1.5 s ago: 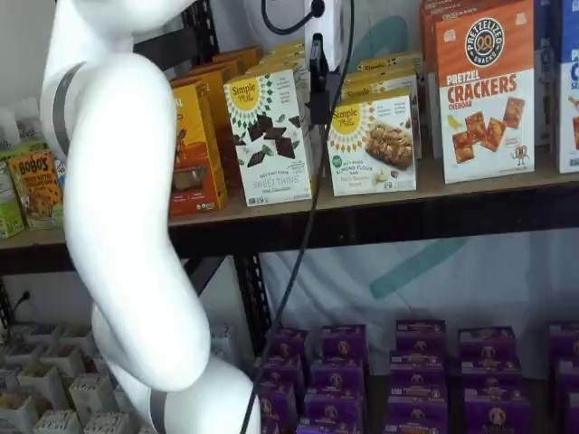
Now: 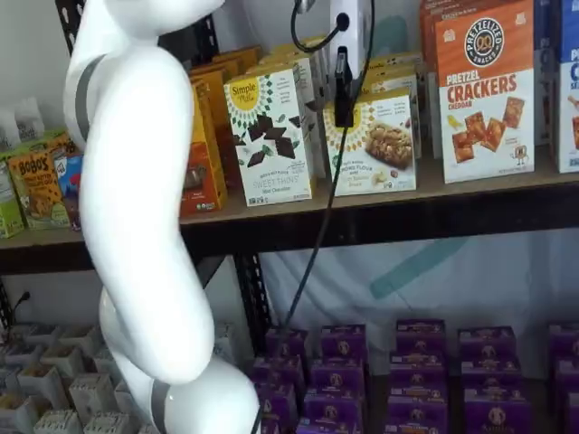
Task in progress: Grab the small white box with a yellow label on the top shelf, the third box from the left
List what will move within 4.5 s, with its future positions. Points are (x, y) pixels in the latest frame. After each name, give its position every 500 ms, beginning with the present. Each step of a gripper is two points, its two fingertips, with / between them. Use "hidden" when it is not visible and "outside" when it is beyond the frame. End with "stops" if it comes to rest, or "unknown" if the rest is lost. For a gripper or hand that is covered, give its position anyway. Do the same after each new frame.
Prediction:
gripper: (343, 124)/(351, 99) (347, 130)/(354, 107) (346, 136)/(354, 114) (346, 141)/(353, 121) (346, 141)/(351, 125) (346, 140)/(351, 126) stops

